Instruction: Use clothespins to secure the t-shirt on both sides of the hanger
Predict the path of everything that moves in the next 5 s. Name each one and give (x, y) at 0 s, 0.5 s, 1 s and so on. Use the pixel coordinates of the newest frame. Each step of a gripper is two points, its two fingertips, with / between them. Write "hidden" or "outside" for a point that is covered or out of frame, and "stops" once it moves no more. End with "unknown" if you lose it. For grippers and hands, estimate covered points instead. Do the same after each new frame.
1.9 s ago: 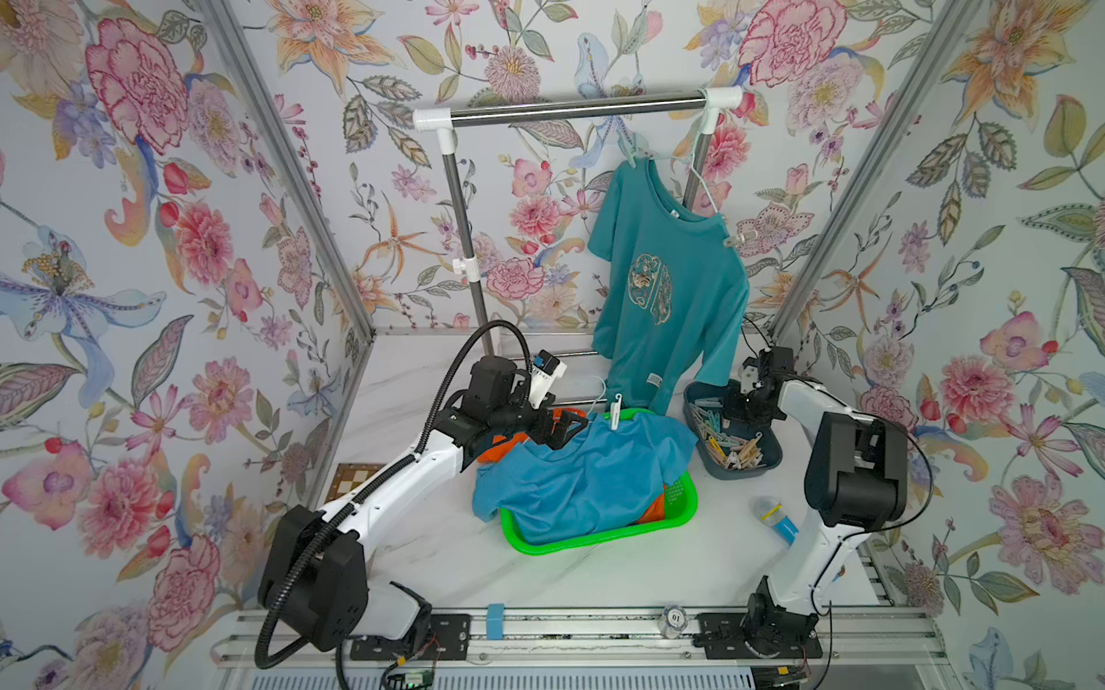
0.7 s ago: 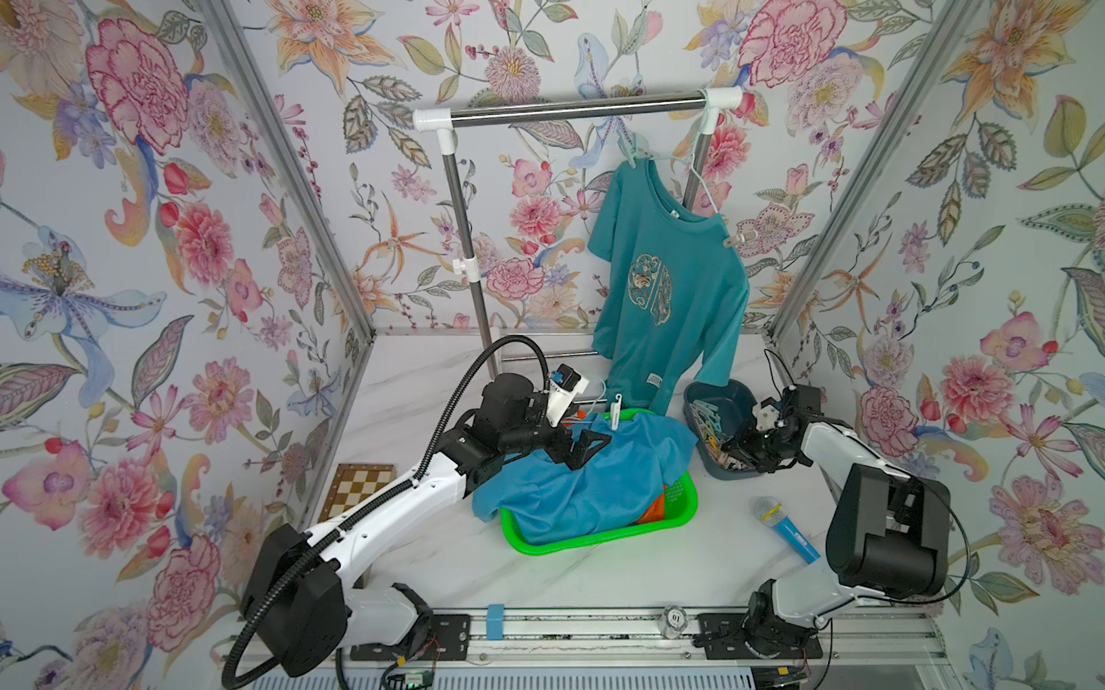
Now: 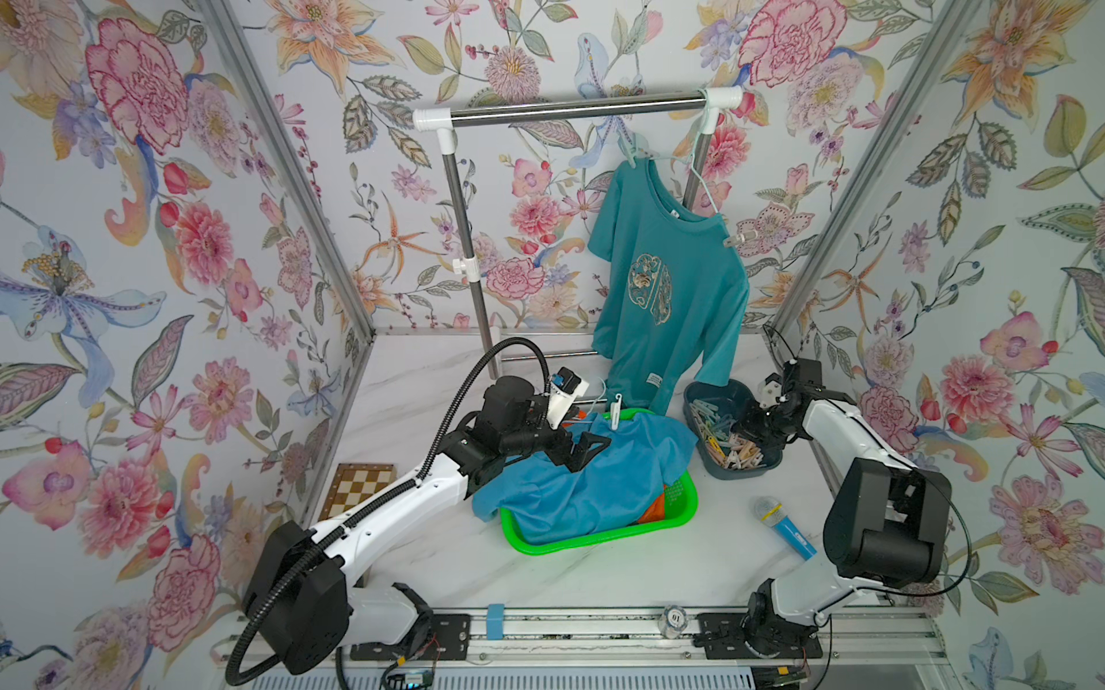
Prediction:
orange clothespin: (749, 452) (749, 455) (749, 452) (749, 452) (749, 452) (749, 452) (749, 452) (749, 451) (749, 448) (751, 441) (750, 420)
robot's right gripper: (733, 430)/(736, 432) (730, 441)/(733, 443) (744, 408)/(748, 410) (730, 448)/(733, 450) (748, 419)/(751, 421) (729, 422)/(738, 428) (750, 419)/(765, 425) (748, 445)/(764, 452) (743, 437)/(756, 442) (748, 434)/(750, 434) (750, 413)/(751, 414)

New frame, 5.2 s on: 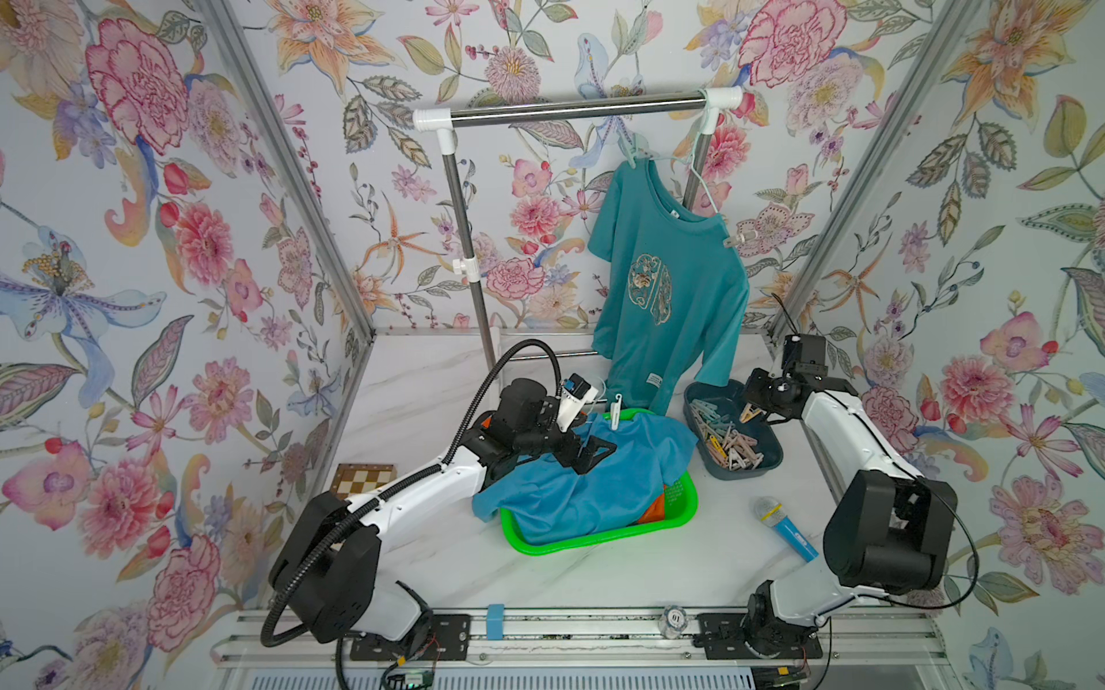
orange clothespin: (749, 412) (725, 411) (682, 455) (615, 412) (608, 403) (603, 394) (604, 389) (610, 385) (622, 377) (633, 369) (639, 378)
robot's left gripper: (588, 420)/(615, 448) (594, 408)/(621, 435) (600, 402)/(623, 427) (601, 403)/(617, 429) (606, 397)/(610, 409) (608, 400)/(608, 406) (607, 400)/(607, 405) (607, 400)/(608, 405) (607, 400)/(607, 407) (561, 383)/(573, 401) (524, 423)/(541, 429)
robot's right gripper: (752, 393)/(753, 393) (732, 389)/(732, 389) (684, 431)/(685, 431) (613, 391)/(613, 391) (607, 378)/(607, 377) (602, 379)/(604, 375) (616, 373)/(630, 361) (596, 389)/(604, 382) (596, 385)/(598, 383) (625, 355)/(627, 353) (648, 359)/(650, 357)

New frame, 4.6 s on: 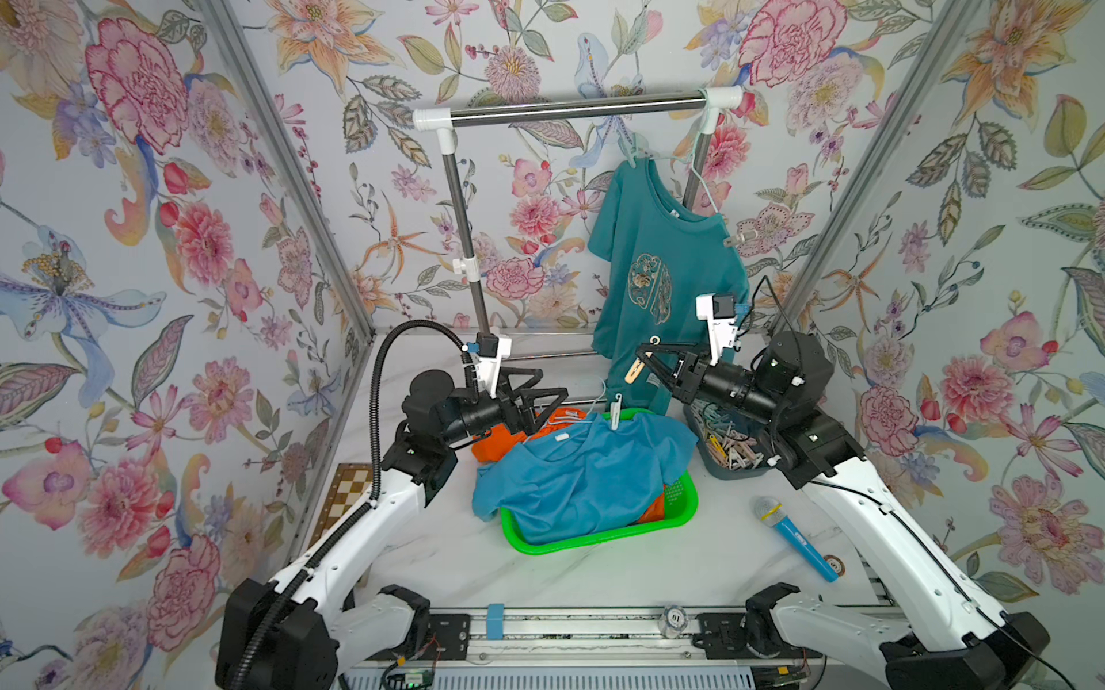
orange clothespin: (635, 367) (640, 380) (641, 389) (629, 395) (614, 403) (601, 406) (569, 400) (575, 362) (572, 354) (566, 355) (561, 357)
blue t-shirt: (584, 474) (584, 474) (584, 473) (577, 465) (568, 444) (570, 395) (573, 382) (572, 376) stops
light blue wire hanger: (561, 424) (561, 424) (560, 423) (561, 401) (562, 361) (560, 299) (571, 289) stops
white clothespin: (615, 412) (615, 412) (615, 410) (615, 383) (615, 332) (606, 248) (594, 226) (577, 219) (578, 216) (579, 221) (580, 226)
robot's left gripper: (544, 375)/(567, 393) (522, 430)/(538, 436) (532, 431)/(541, 435) (543, 424)/(545, 425) (555, 360)/(556, 361) (548, 300)/(550, 300) (567, 287)/(569, 287) (566, 280)/(568, 280) (569, 277)/(571, 276) (572, 279)/(574, 278) (572, 287)/(574, 287)
robot's right gripper: (637, 349)/(640, 348) (646, 363)/(648, 361) (641, 372)/(643, 370) (633, 376)/(636, 374) (611, 387)/(614, 383) (596, 388)/(599, 381) (567, 384)/(573, 379) (580, 348)/(587, 345) (579, 338)/(586, 336) (563, 344)/(570, 342) (552, 353)/(560, 351)

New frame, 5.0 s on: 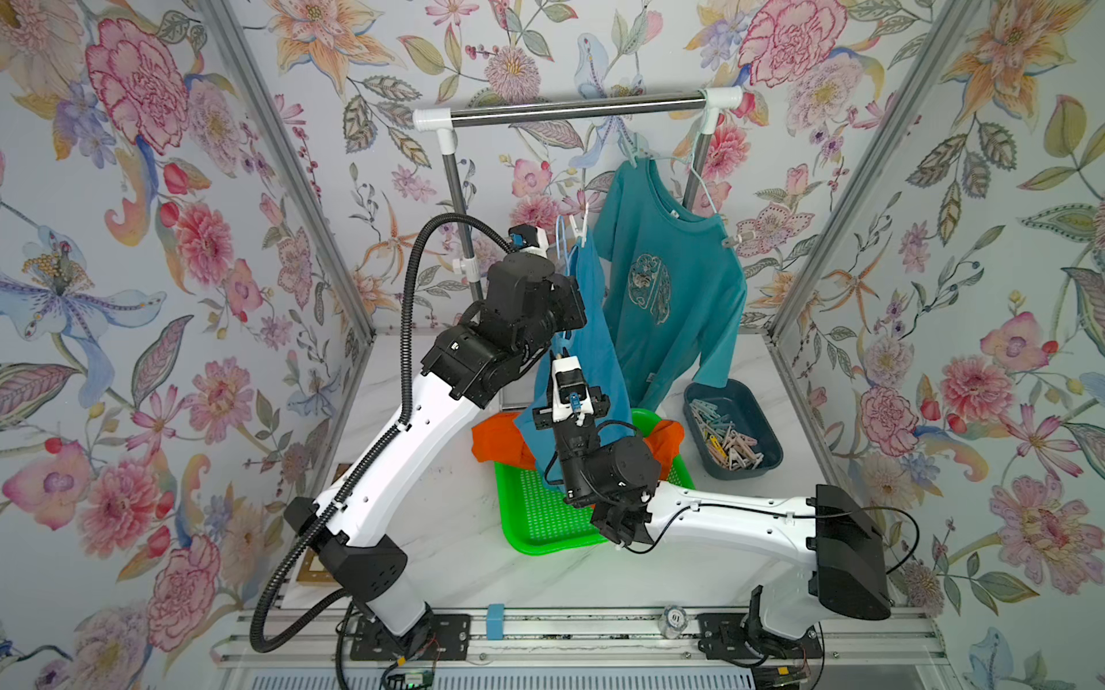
orange clothespin: (561, 357) (562, 360) (561, 362) (563, 362) (571, 360) (567, 360) (549, 369) (497, 393) (485, 405) stops
blue t-shirt: (575, 373) (575, 373) (575, 372) (576, 371) (579, 373) (586, 376) (587, 382) (570, 402) (558, 433) (556, 440) (572, 438)
light blue wire hanger: (570, 286) (571, 286) (572, 286) (574, 285) (578, 284) (583, 285) (585, 293) (575, 316) (584, 350) (582, 364) (592, 369)
white clothespin: (580, 226) (580, 224) (581, 220) (583, 217) (584, 214) (596, 216) (618, 227) (651, 255) hidden hidden hidden
robot's left gripper: (572, 287)/(574, 287) (573, 283)/(575, 283) (576, 281)/(578, 280) (577, 278)/(579, 278) (577, 275)/(579, 275) (584, 255)/(586, 255) (594, 284)/(596, 284) (576, 316)/(578, 317) (579, 354)/(580, 355) (579, 368)/(580, 369) (581, 367)/(582, 368)
robot's right gripper: (552, 353)/(560, 351) (561, 357)/(569, 356) (550, 361)/(580, 358) (549, 365)/(590, 358) (593, 376)/(633, 367) (657, 365)/(685, 362) (615, 309)/(634, 301) (644, 293)/(661, 265) (600, 364)/(603, 333) (606, 364)/(607, 349) (610, 364)/(610, 363)

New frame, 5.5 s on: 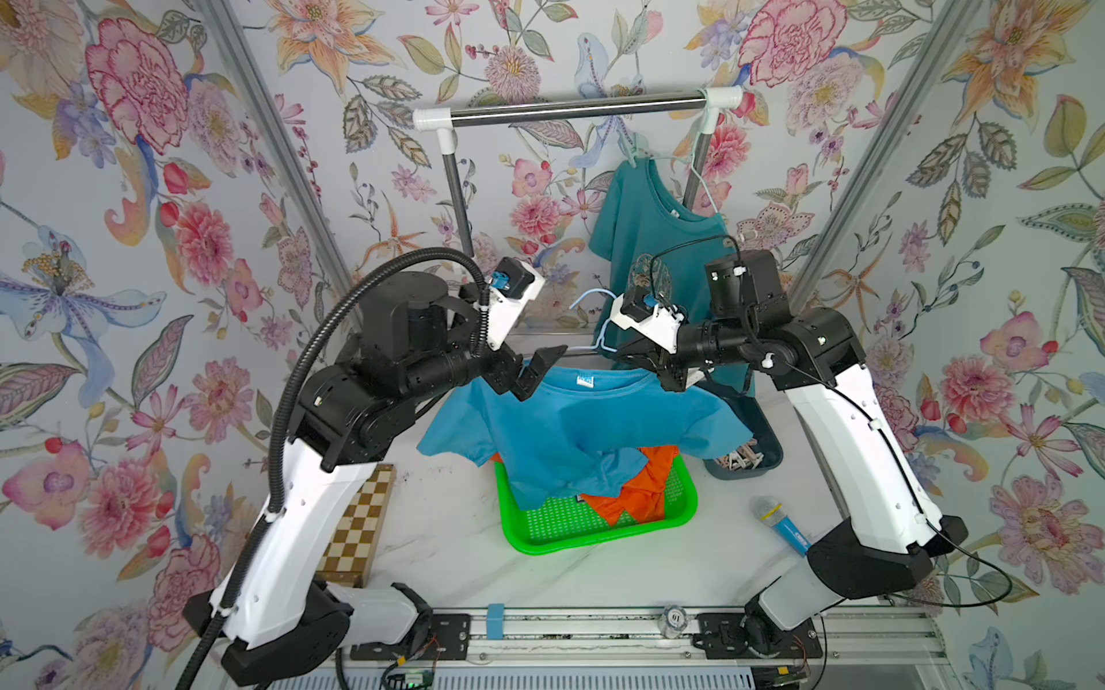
orange clothespin: hidden (510, 215) (514, 167) (549, 150) (567, 152) (557, 166) (557, 163) (563, 169) (570, 169) (567, 149) (548, 146)
blue t-shirt: (582, 428) (575, 362) (573, 333) (587, 325) (595, 328) (591, 335) (589, 331) (590, 335) (591, 336) (592, 327) (584, 320)
light blue wire hanger: (591, 354) (586, 257) (577, 228) (612, 222) (632, 227) (620, 236) (620, 231) (622, 235) (627, 236) (635, 225) (624, 219)
white clothespin: (696, 378) hidden hidden hidden (674, 321) (661, 322) (664, 324) (664, 327) (666, 329) (672, 327) (667, 319)
robot's left gripper: (517, 302)/(563, 348) (378, 284)/(457, 304) (442, 325)/(502, 340) (498, 240)/(550, 250) (531, 225)/(587, 235) (562, 204)/(593, 204) (590, 220)/(605, 216) (619, 211)/(622, 209) (620, 228)/(625, 224) (634, 211)/(637, 208) (642, 205)/(642, 205)
robot's right gripper: (614, 355)/(614, 355) (603, 271)/(604, 270) (583, 233)/(584, 232) (640, 248)/(641, 247) (638, 235)/(639, 235) (634, 247)/(634, 246) (634, 246)/(635, 246) (629, 253)/(629, 252) (637, 253)/(638, 252) (643, 250)/(644, 250) (623, 258)/(652, 247)

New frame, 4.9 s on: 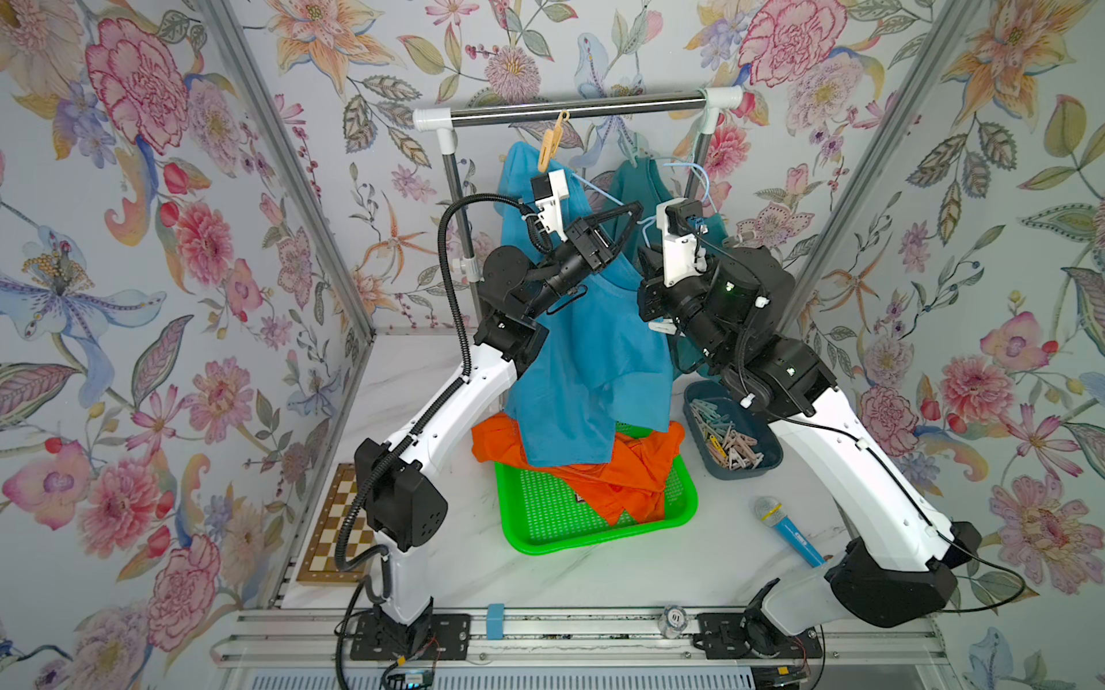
orange clothespin: (551, 143) (538, 159) (490, 152) (472, 165) (472, 176) (491, 185) (505, 178) stops
light blue wire hanger: (627, 221) (614, 214) (579, 173) (559, 163) (553, 167) (572, 174) (580, 181) stops
white clothespin: (665, 326) (676, 289) (657, 233) (647, 205) (642, 201) (655, 209) (650, 223) stops
robot's left gripper: (640, 206)/(640, 206) (625, 194)/(625, 194) (572, 152)/(572, 151) (545, 144)/(544, 143) (542, 157)/(541, 156) (568, 166)/(567, 165) (613, 201)/(600, 179) (546, 210)/(535, 183) (522, 289)/(535, 265) (520, 386)/(551, 373) (476, 386)/(508, 369)
robot's right gripper: (637, 249)/(645, 246) (705, 280)/(751, 265) (749, 299)/(797, 287) (714, 319)/(759, 309) (707, 334)/(752, 325) (705, 342)/(749, 332) (706, 343)/(751, 334) (660, 342)/(702, 328) (609, 398)/(643, 379) (605, 411)/(605, 411) (554, 384)/(554, 383)

